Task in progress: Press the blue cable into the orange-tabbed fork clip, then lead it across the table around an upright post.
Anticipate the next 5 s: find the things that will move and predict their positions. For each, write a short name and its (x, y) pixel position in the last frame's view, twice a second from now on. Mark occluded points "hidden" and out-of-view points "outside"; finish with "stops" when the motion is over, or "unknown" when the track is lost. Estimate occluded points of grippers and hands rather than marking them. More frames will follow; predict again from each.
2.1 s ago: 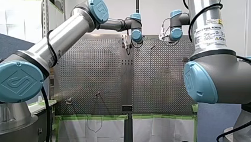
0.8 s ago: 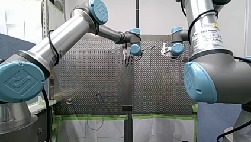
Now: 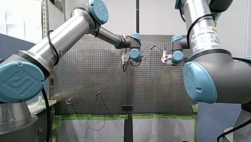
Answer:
blue cable: (113, 89) (115, 89) (116, 88) (118, 87) (120, 86) (123, 84) (125, 83) (128, 82) (130, 82) stops
robot's left gripper: (139, 59) (139, 59) (139, 58) (139, 57) (139, 56) (138, 55) (138, 55) (138, 56) (138, 56) (140, 57) (146, 50)
robot's right gripper: (174, 62) (174, 70) (177, 73) (178, 79) (179, 87) (183, 94) (188, 101) (189, 107) (193, 115) stops

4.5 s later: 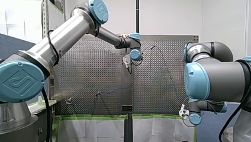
robot's left gripper: (140, 57) (146, 50) (150, 45) (150, 41) (152, 41) (151, 42) (148, 44) (145, 45) stops

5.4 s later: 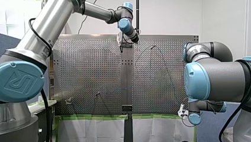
robot's left gripper: (137, 39) (127, 34) (124, 27) (121, 20) (123, 34) (123, 42) (122, 48) (121, 53) (119, 58) (117, 62) (113, 70)

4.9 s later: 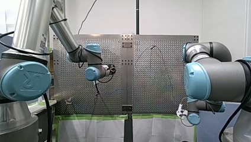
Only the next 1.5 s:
robot's left gripper: (114, 68) (109, 76) (107, 79) (107, 79)

